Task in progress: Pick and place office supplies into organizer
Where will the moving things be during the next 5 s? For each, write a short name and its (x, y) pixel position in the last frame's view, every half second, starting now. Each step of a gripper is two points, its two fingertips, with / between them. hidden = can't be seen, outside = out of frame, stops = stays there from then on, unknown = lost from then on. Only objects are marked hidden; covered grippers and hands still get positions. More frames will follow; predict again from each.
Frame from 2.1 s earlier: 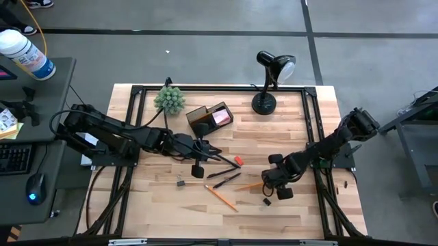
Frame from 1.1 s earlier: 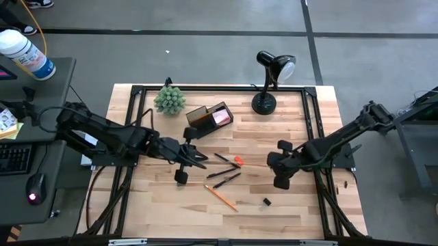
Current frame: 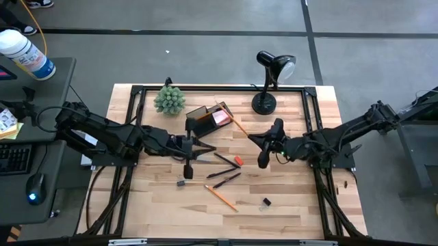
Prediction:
orange pencil: (232, 118) (233, 109) (233, 109) (233, 110) (229, 109) (224, 115) (219, 114) (217, 113) (217, 112) stops
robot's left gripper: (217, 148)/(217, 148) (220, 131)/(220, 131) (222, 111)/(223, 123) (220, 102)/(221, 116) (227, 107)/(228, 120) (227, 104)/(228, 117) (227, 105)/(227, 114) (227, 109)/(227, 111) (227, 109)/(227, 112) (227, 110)/(227, 110) (227, 106)/(227, 106)
robot's right gripper: (248, 136)/(248, 136) (245, 130)/(245, 130) (244, 131)/(244, 131) (245, 131)/(245, 131) (242, 130)/(242, 130) (241, 134)/(241, 134) (241, 130)/(241, 130) (243, 124)/(243, 124) (245, 120)/(245, 120) (245, 116)/(245, 116) (244, 120)/(244, 118)

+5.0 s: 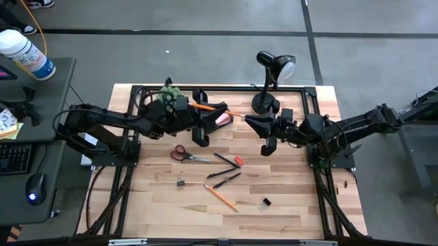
orange pencil: (216, 110) (217, 110) (214, 101) (210, 99) (207, 105) (204, 110) (203, 115) stops
robot's left gripper: (227, 106)/(227, 106) (228, 106)/(228, 106) (226, 100)/(226, 101) (213, 99)/(213, 99) (204, 102)/(205, 103) (206, 109)/(206, 110) (206, 109)/(207, 112) (209, 102)/(211, 108) (209, 108)/(210, 116) (207, 150)/(205, 159) (191, 175)/(186, 182)
robot's right gripper: (244, 120)/(244, 118) (243, 129)/(245, 117) (243, 142)/(244, 130) (243, 141)/(246, 130) (242, 135)/(245, 124) (242, 134)/(245, 124) (242, 135)/(245, 124) (241, 135)/(245, 125) (240, 148)/(242, 137) (234, 166)/(238, 155) (216, 184)/(221, 172)

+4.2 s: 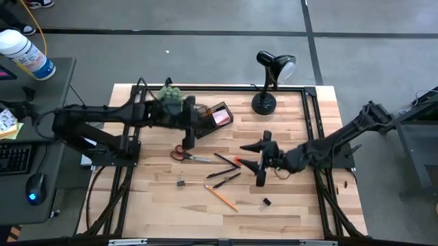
robot's left gripper: (211, 123)/(211, 131) (202, 163)/(198, 171) (184, 181)/(178, 188) (179, 192)/(173, 198) (182, 190)/(176, 197) (183, 187)/(178, 194) (183, 187)/(178, 194) (179, 192)/(174, 199) (177, 183)/(172, 192) stops
robot's right gripper: (237, 160)/(239, 148) (225, 177)/(230, 165) (209, 188)/(215, 178) (203, 190)/(210, 181) (202, 185)/(208, 178) (202, 187)/(206, 181) (203, 186)/(208, 179) (206, 185)/(211, 179) (204, 190)/(208, 183) stops

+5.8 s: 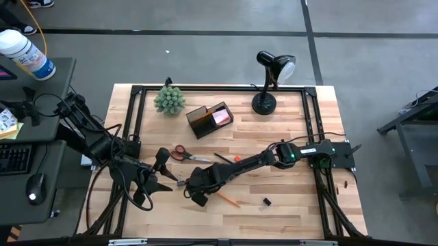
robot's left gripper: (177, 181)/(173, 190) (176, 180)/(171, 189) (171, 180)/(166, 188) (171, 180)/(165, 187) (181, 188)/(176, 194) (201, 192)/(195, 198) (207, 184)/(202, 189) (208, 185)/(203, 191) stops
robot's right gripper: (207, 190)/(207, 190) (207, 189)/(207, 189) (208, 192)/(208, 192) (224, 199)/(225, 194) (238, 223)/(241, 217) (251, 227)/(253, 221) (248, 221)/(250, 216) stops

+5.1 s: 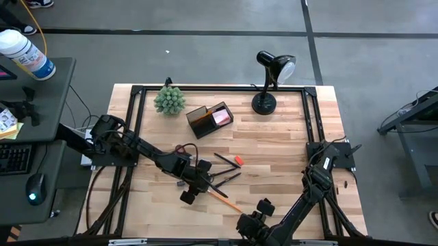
orange pencil: (224, 201) (224, 201) (224, 201) (224, 200) (223, 200) (223, 199) (221, 190) (220, 164) (216, 137) (206, 122) (195, 107)
robot's left gripper: (207, 187)/(204, 193) (209, 189)/(205, 195) (208, 189)/(205, 195) (208, 189)/(205, 194) (206, 191)/(206, 192) (204, 193)/(204, 193) (204, 184)/(204, 184) (204, 160)/(204, 160) (196, 137)/(196, 137) (187, 117)/(187, 117) (173, 101)/(173, 101)
robot's right gripper: (247, 219)/(249, 214) (247, 219)/(249, 214) (246, 219)/(249, 214) (246, 219)/(249, 214) (246, 219)/(249, 214) (250, 223)/(252, 218) (256, 229)/(258, 224) (255, 229)/(257, 223) (244, 217)/(247, 212) (241, 212)/(243, 207) (240, 212)/(243, 206)

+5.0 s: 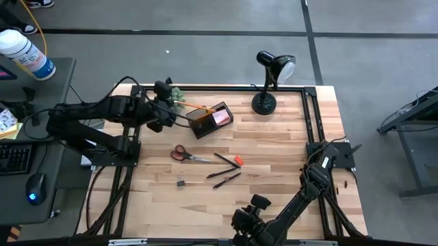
orange pencil: (194, 106) (195, 110) (196, 115) stops
robot's left gripper: (173, 102)/(173, 102) (177, 102)/(177, 102) (177, 100)/(177, 100) (181, 103)/(181, 103) (187, 100)/(183, 101) (187, 92)/(184, 95) (191, 124)/(190, 128) (195, 161)/(193, 164) (200, 171)/(199, 172) (207, 170)/(207, 171) (207, 171)/(207, 172)
robot's right gripper: (240, 211)/(243, 206) (240, 211)/(242, 206) (239, 211)/(242, 206) (239, 210)/(241, 205) (239, 210)/(241, 205) (236, 204)/(238, 199) (241, 204)/(243, 199) (245, 201)/(248, 196) (252, 189)/(255, 184) (256, 193)/(258, 188) (254, 194)/(256, 189)

